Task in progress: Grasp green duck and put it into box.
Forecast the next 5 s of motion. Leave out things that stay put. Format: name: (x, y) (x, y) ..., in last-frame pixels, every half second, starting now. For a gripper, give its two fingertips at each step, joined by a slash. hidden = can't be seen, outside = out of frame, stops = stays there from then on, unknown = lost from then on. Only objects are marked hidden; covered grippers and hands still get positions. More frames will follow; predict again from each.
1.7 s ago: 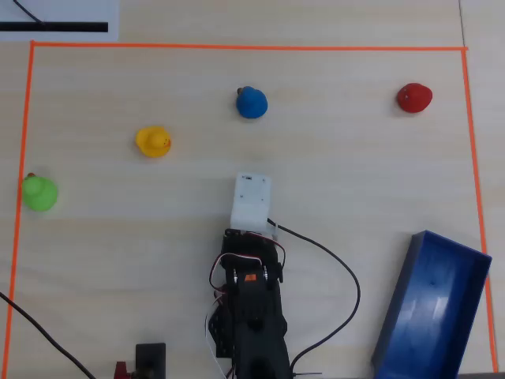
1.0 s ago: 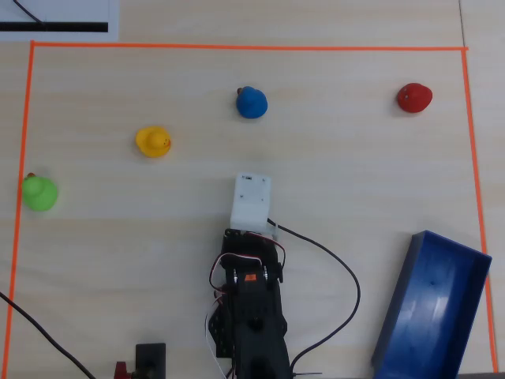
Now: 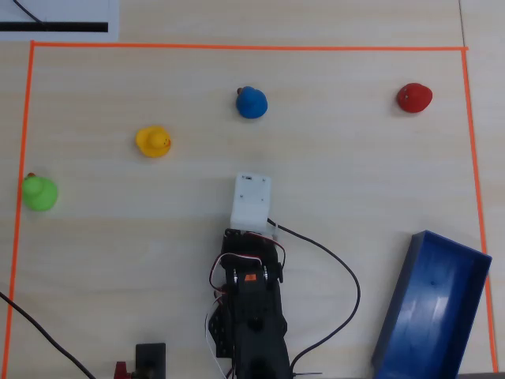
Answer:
green rubber duck: (39, 193) (39, 193) (39, 193) (39, 193) (39, 193) (39, 193) (39, 193) (39, 193) (39, 193) (42, 190) (58, 167)
gripper: (245, 234)/(241, 233) (245, 234)/(241, 233) (244, 234)/(242, 234) (235, 224)/(235, 224) (180, 180)/(166, 183) (69, 199)/(38, 216) (32, 182)/outside (54, 180)/(18, 192) (49, 178)/(13, 188) (53, 180)/(18, 188) (59, 185)/(47, 188)

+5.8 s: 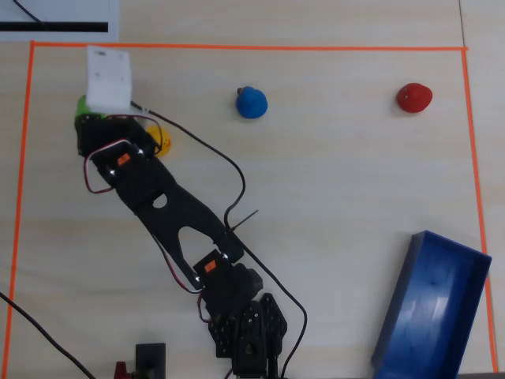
green rubber duck: (94, 112) (277, 77) (442, 177) (475, 294) (455, 318) (455, 316) (446, 314) (431, 328) (424, 339) stops
gripper: (99, 117)/(92, 116) (264, 60)/(258, 54) (475, 167)/(474, 158) (467, 314)/(470, 306) (434, 318)/(436, 311) (450, 316)/(452, 309) (433, 315)/(434, 308) (434, 315)/(436, 284) (476, 243)/(475, 241) (291, 185)/(291, 185) (246, 196)/(246, 196)

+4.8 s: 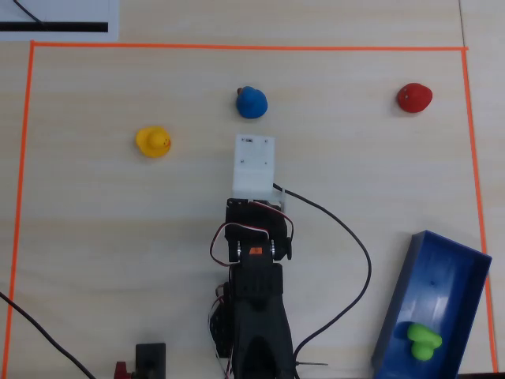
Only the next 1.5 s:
gripper: (252, 200)/(252, 200) (243, 204)/(243, 204) (244, 228)/(244, 228) (245, 236)/(245, 236)

